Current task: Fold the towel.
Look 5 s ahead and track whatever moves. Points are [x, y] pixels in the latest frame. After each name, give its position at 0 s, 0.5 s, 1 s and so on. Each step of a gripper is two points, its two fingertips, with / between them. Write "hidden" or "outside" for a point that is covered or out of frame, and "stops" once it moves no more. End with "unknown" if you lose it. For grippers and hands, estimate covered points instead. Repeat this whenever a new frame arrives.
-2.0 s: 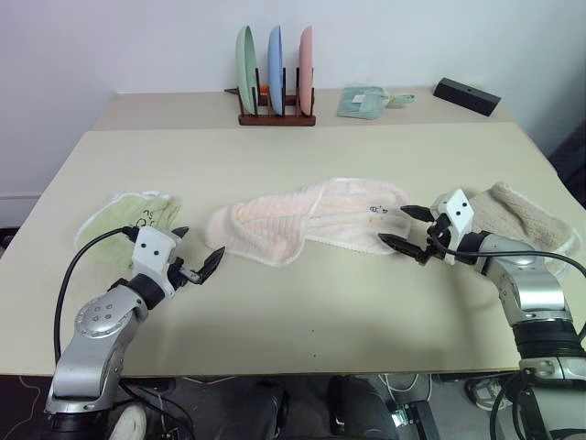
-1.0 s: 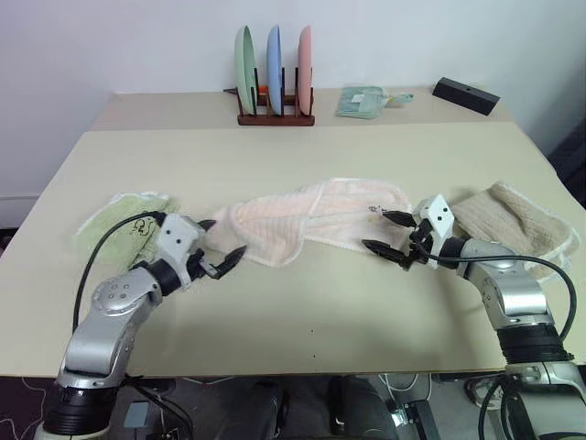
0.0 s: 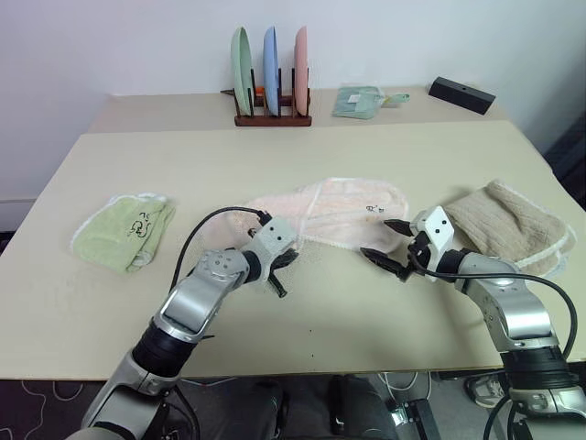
pink towel: [309, 220] [304, 220] [281, 235] [272, 239] [272, 239] [269, 191] [261, 70] [293, 227] [288, 249] [292, 244] [288, 239]
left gripper: [295, 251]/[299, 254] [228, 243]/[233, 247] [197, 282]/[201, 286] [185, 292]/[190, 296] [187, 290]/[191, 294] [166, 213]/[170, 216] [112, 22]/[115, 27] [174, 255]/[179, 258] [168, 247]/[172, 250] [188, 221]/[191, 225] [157, 202]/[187, 216]
right gripper: [383, 221]/[360, 248] [393, 199]/[370, 230] [396, 174]/[379, 210] [369, 185]/[372, 226] [369, 206]/[372, 224] [387, 162]/[388, 166] [421, 29]/[422, 35] [418, 237]/[419, 241] [422, 224]/[422, 231] [403, 214]/[403, 222] [418, 179]/[408, 214]

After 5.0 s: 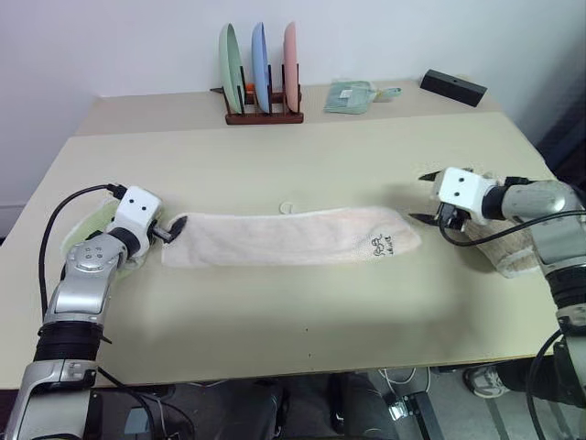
pink towel: [288, 239] [288, 239] [291, 239] [303, 238] [326, 237] [301, 241] [290, 243] stops
left gripper: [157, 202]/[187, 216] [195, 205]/[222, 230] [235, 215]/[260, 249] [255, 228]/[277, 264] [269, 239]/[289, 276] [270, 238]/[289, 276] [266, 242]/[286, 278] [251, 246]/[276, 278] [232, 254]/[262, 281] [213, 260]/[242, 273] [213, 239]/[218, 243]
right gripper: [418, 179]/[408, 214] [394, 227]/[389, 243] [386, 247]/[386, 251] [409, 234]/[409, 238] [441, 222]/[441, 225] [362, 217]/[362, 220] [319, 248]/[315, 256] [339, 233]/[331, 261] [329, 231]/[323, 247] [328, 213]/[315, 238] [325, 201]/[311, 236]

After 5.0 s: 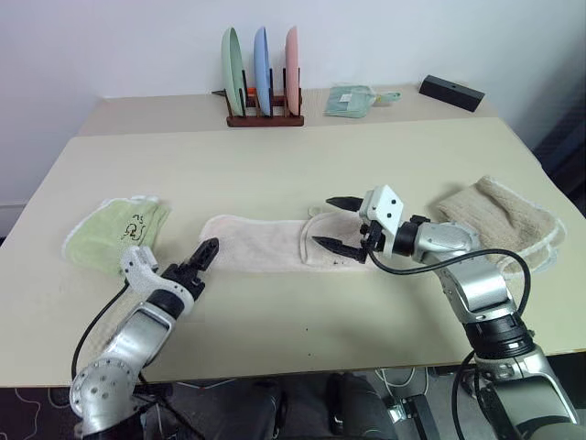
pink towel: [290, 243] [291, 239] [292, 235] [301, 237] [304, 241] [304, 241] [304, 241] [304, 241] [304, 241] [243, 230] [168, 217]
left gripper: [213, 239]/[218, 243] [243, 223]/[247, 227] [273, 208]/[276, 210] [317, 221]/[326, 231] [330, 241]/[349, 264] [295, 214]/[299, 216] [287, 235]/[289, 237] [285, 234]/[287, 238] [279, 232]/[281, 236] [231, 227]/[234, 230] [157, 219]/[160, 222]
right gripper: [325, 201]/[311, 236] [337, 207]/[322, 241] [348, 212]/[332, 245] [362, 212]/[343, 242] [375, 206]/[353, 235] [385, 193]/[383, 198] [313, 241]/[311, 245] [326, 230]/[318, 250] [342, 217]/[326, 257] [344, 215]/[329, 256] [348, 214]/[333, 254]

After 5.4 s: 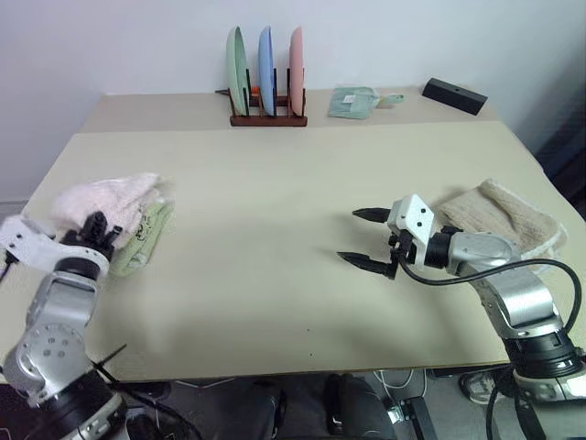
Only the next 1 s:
pink towel: [107, 206] [119, 218] [121, 217]
left gripper: [97, 212]/[101, 214] [153, 247]/[170, 247] [196, 235]/[226, 240]
right gripper: [352, 213]/[337, 253] [361, 210]/[345, 248] [377, 208]/[359, 243]

